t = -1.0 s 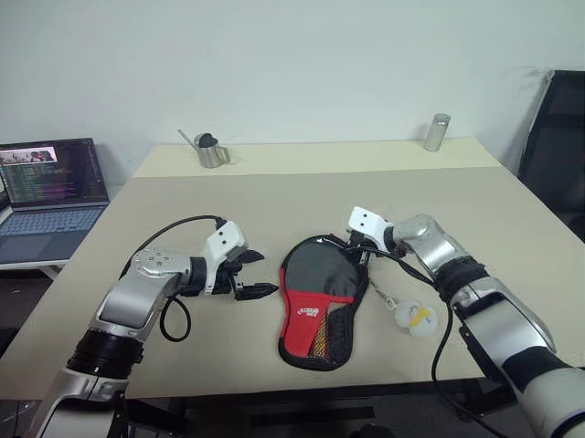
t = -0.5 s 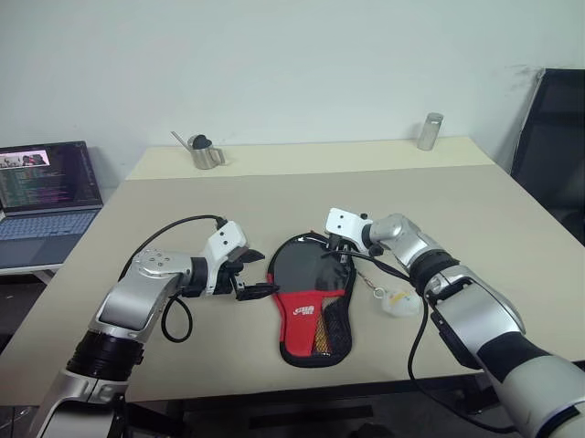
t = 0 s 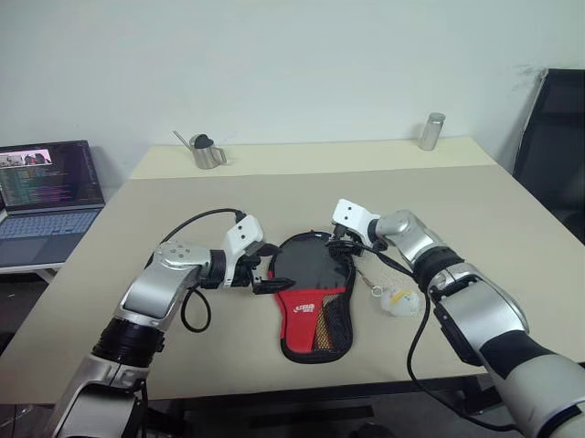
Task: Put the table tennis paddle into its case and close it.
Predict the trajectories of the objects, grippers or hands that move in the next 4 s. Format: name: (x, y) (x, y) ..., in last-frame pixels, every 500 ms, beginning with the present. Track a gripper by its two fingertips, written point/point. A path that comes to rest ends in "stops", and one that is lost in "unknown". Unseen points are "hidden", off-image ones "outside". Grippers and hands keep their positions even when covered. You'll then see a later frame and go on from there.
red and black paddle case: (313, 294) (326, 294) (326, 294) (325, 295) (325, 295) (325, 296) (325, 296) (325, 296) (321, 295)
white plush duck keychain: (400, 302) (414, 306) (413, 305) (413, 320) (415, 360) (417, 400) (416, 397) (423, 355) (422, 356)
left gripper: (282, 250)/(296, 283) (333, 248)/(345, 280) (336, 253)/(351, 283) (337, 254)/(353, 283) (335, 254)/(351, 280) (334, 253)/(349, 277) (334, 253)/(348, 277) (324, 250)/(340, 272) (238, 248)/(253, 276)
right gripper: (327, 243)/(335, 256) (409, 231)/(398, 260) (411, 265)/(398, 293) (411, 303)/(400, 328) (411, 345)/(407, 370) (411, 387)/(414, 411) (409, 383)/(414, 408) (409, 339)/(416, 371) (469, 251)/(470, 287)

